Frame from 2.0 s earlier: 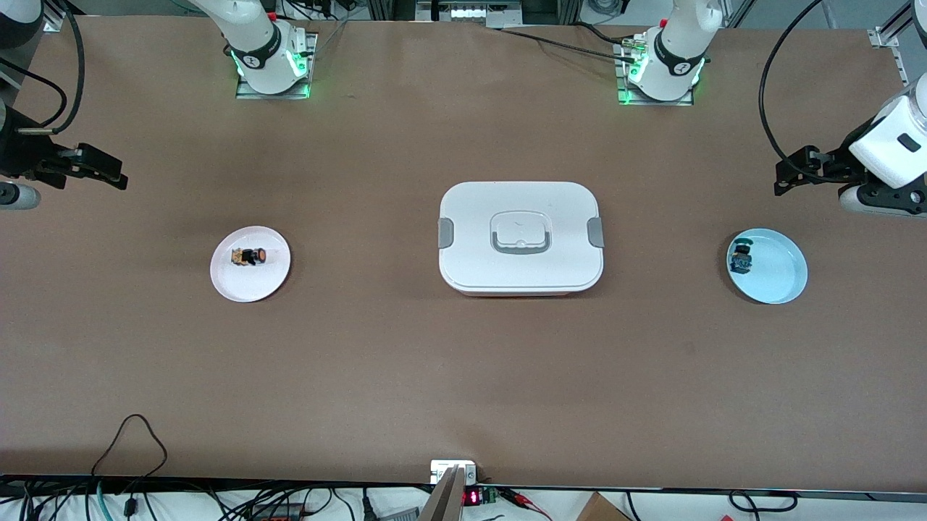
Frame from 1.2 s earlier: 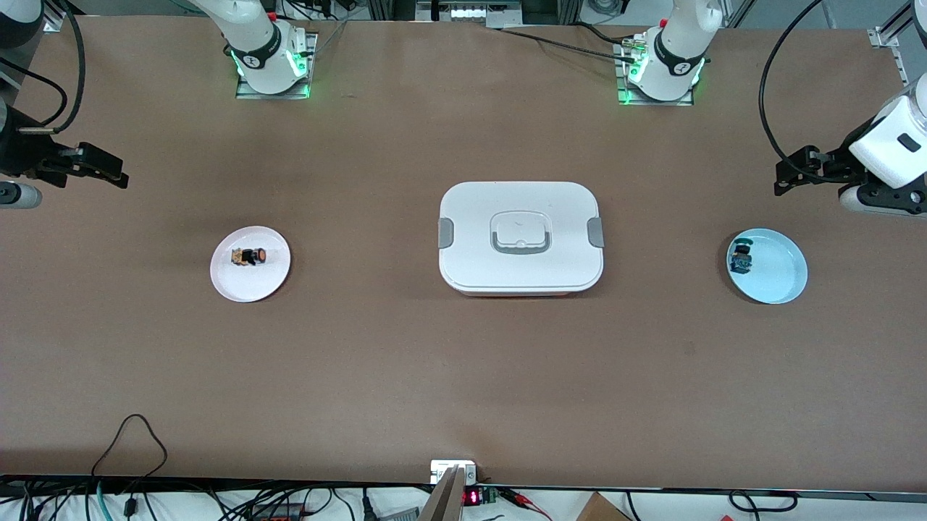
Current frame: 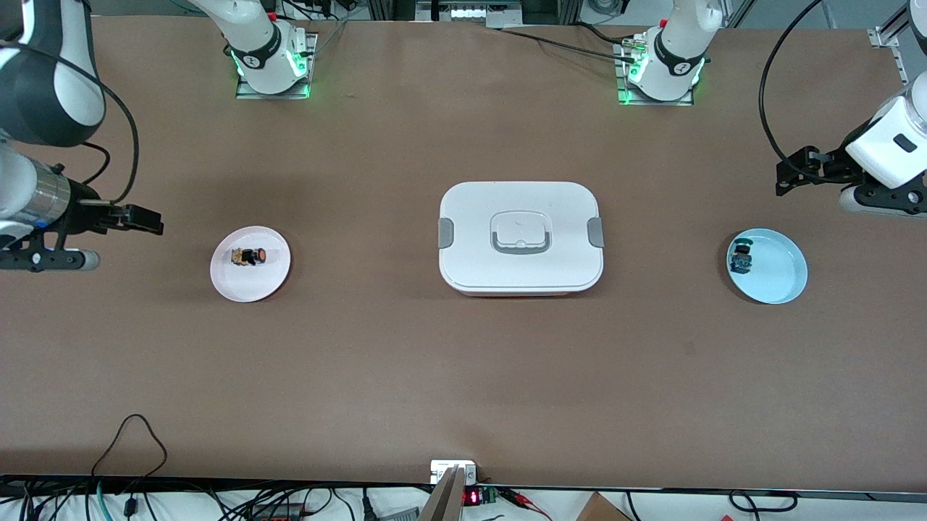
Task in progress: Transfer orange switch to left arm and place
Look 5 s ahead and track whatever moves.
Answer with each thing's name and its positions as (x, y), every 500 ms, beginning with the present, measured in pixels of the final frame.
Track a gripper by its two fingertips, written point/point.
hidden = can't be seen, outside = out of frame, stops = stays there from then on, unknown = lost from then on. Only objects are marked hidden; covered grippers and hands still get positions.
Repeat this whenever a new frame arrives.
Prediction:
orange and black switch: (249, 256) (249, 256) (249, 256) (249, 256) (249, 256) (249, 256) (249, 256) (249, 256) (249, 256) (243, 256) (229, 260)
robot's right gripper: (108, 229)/(158, 230) (137, 259)/(183, 260) (176, 260)/(219, 260) (203, 253)/(242, 252) (223, 258)/(261, 255) (226, 258)/(263, 254) (227, 257)/(264, 253) (229, 256)/(265, 253) (235, 257)/(262, 254) (231, 260)/(259, 256) (211, 263)/(240, 259)

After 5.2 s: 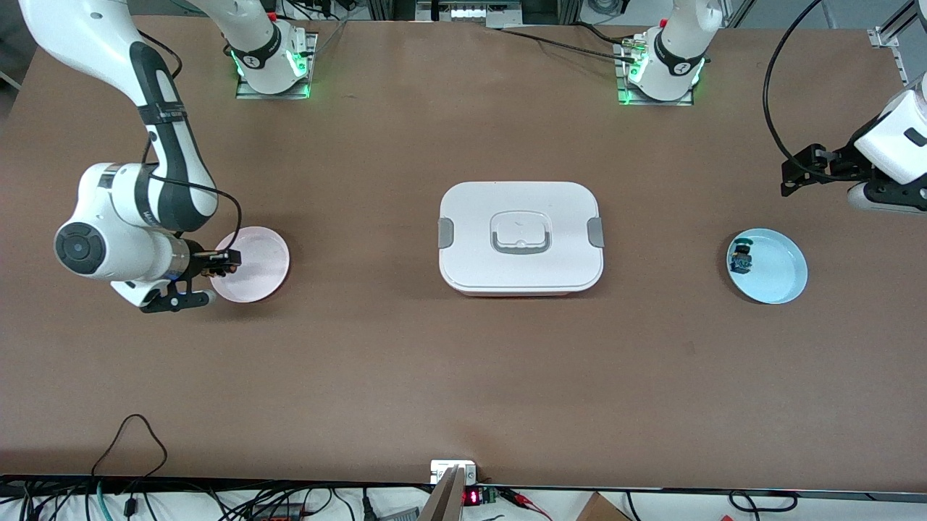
orange and black switch: (223, 262) (205, 262) (193, 234) (236, 197) (287, 166) (348, 151) (416, 150) (463, 153) (483, 149) (495, 143) (500, 140)
robot's left gripper: (784, 191)/(846, 198) (785, 191)/(847, 198) (781, 196)/(842, 203) (765, 195)/(822, 202) (724, 158)/(760, 169) (678, 138)/(692, 144) (633, 139)/(630, 140) (551, 139)/(549, 137) (512, 134)/(516, 140) (510, 139)/(514, 146) (501, 142)/(506, 147)
robot's right gripper: (205, 266)/(235, 262) (186, 264)/(218, 261) (182, 240)/(216, 235) (208, 213)/(239, 200) (285, 170)/(310, 138) (353, 183)/(363, 137) (422, 157)/(423, 107) (476, 186)/(471, 140) (498, 179)/(493, 132) (514, 166)/(508, 119) (517, 164)/(510, 117)

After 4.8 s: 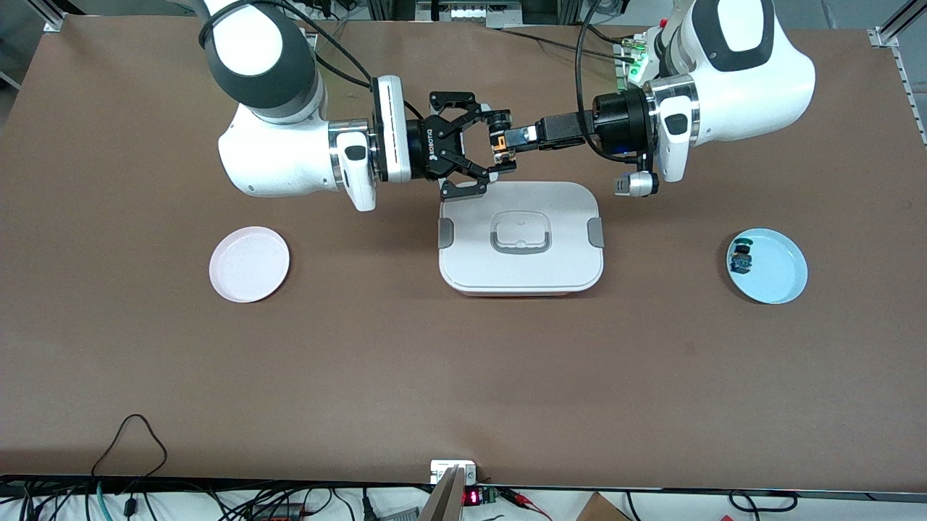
orange and black switch: (498, 140) (501, 140) (500, 141) (503, 143) (535, 152) (628, 166) (705, 174) (759, 183) (773, 206) (776, 233) (779, 248)
robot's left gripper: (504, 140)/(508, 146) (498, 145)/(502, 148) (495, 147)/(498, 150) (495, 149)/(498, 152) (526, 158)/(530, 162) (623, 172)/(627, 174) (700, 182)/(716, 182) (752, 188)/(772, 187) (763, 213)/(783, 212) (767, 241)/(785, 242) (774, 255)/(792, 256)
robot's right gripper: (516, 164)/(510, 117) (517, 164)/(510, 117) (515, 167)/(509, 119) (511, 175)/(503, 113) (507, 179)/(500, 116) (484, 200)/(480, 137) (411, 239)/(412, 175) (352, 251)/(353, 194) (316, 244)/(328, 207) (247, 242)/(278, 222) (172, 216)/(221, 209)

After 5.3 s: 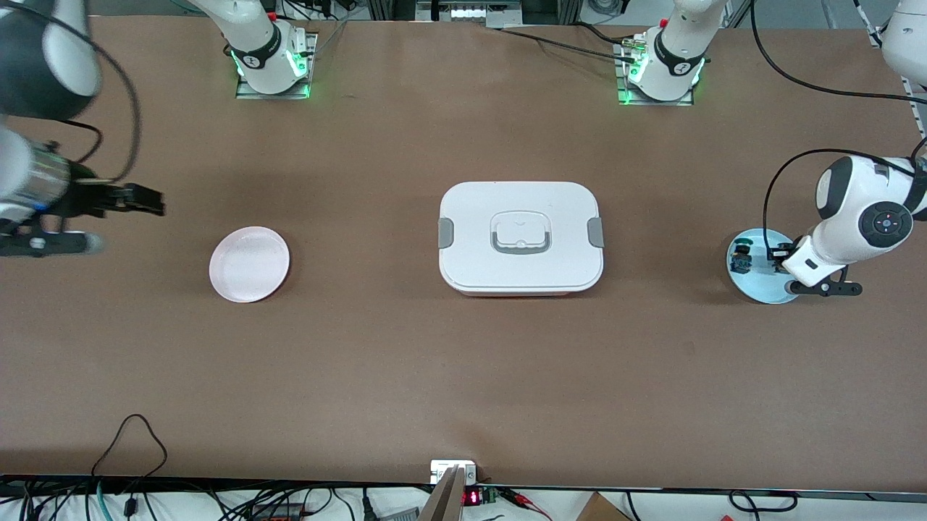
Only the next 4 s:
robot's left gripper: (775, 262)/(793, 263) (773, 271)/(791, 270) (771, 275)/(808, 275) (809, 297)/(859, 299) (811, 271)/(870, 274) (775, 253)/(836, 259) (808, 201)/(870, 198) (797, 186)/(857, 184) (794, 185)/(853, 184)
robot's right gripper: (105, 212)/(159, 210) (62, 210)/(118, 212) (67, 195)/(122, 198) (67, 195)/(122, 197) (59, 195)/(115, 197) stops

